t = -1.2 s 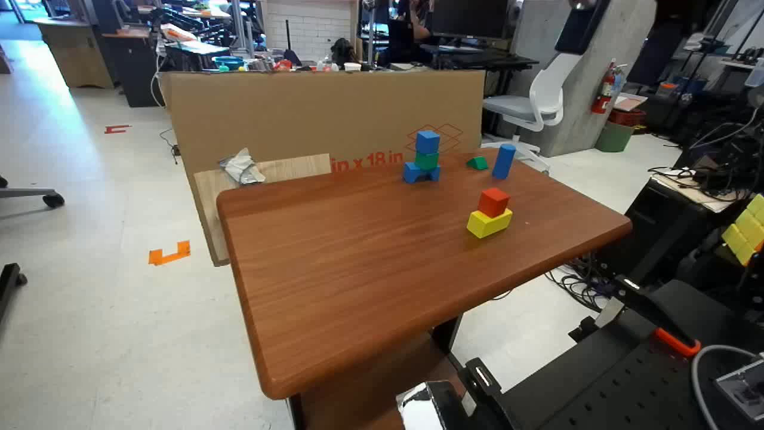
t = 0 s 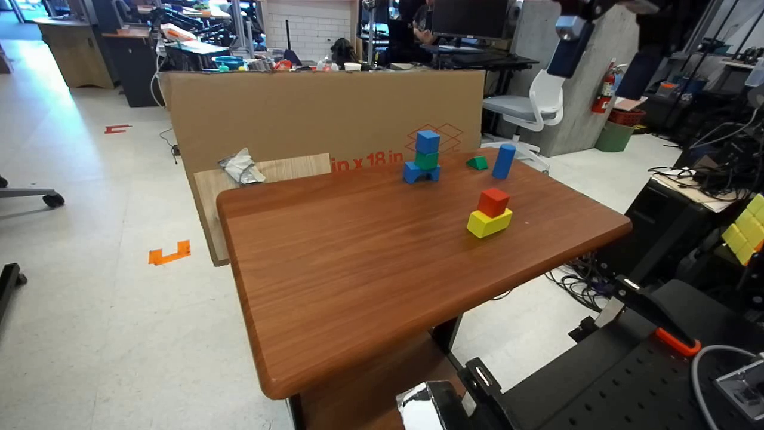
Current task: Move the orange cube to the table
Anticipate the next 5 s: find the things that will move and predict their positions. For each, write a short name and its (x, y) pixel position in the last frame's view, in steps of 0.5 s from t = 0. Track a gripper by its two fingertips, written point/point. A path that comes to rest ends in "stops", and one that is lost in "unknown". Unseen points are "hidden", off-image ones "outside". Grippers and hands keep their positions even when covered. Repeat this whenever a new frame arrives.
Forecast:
orange cube: (493, 202) (493, 202) (493, 202) (493, 202) (493, 202) (493, 202) (492, 202) (488, 204) (471, 206) (449, 208) (442, 216)
gripper: (626, 96)/(562, 77) (587, 101)/(535, 101) (554, 119)/(506, 123) (538, 139)/(493, 146) (529, 162)/(485, 170) (523, 177)/(480, 187) (515, 198)/(480, 208) (499, 209)/(484, 213) (479, 214)/(464, 219) (448, 210)/(430, 215) (449, 224)/(431, 227)

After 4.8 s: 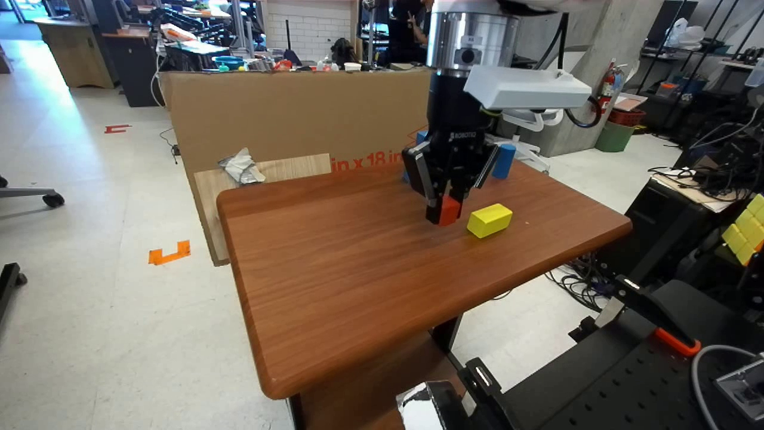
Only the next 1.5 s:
orange cube: (445, 209) (438, 224) stops
gripper: (451, 216)/(434, 220) (444, 231)/(427, 235) (442, 229)/(420, 234) (447, 183)/(399, 188)

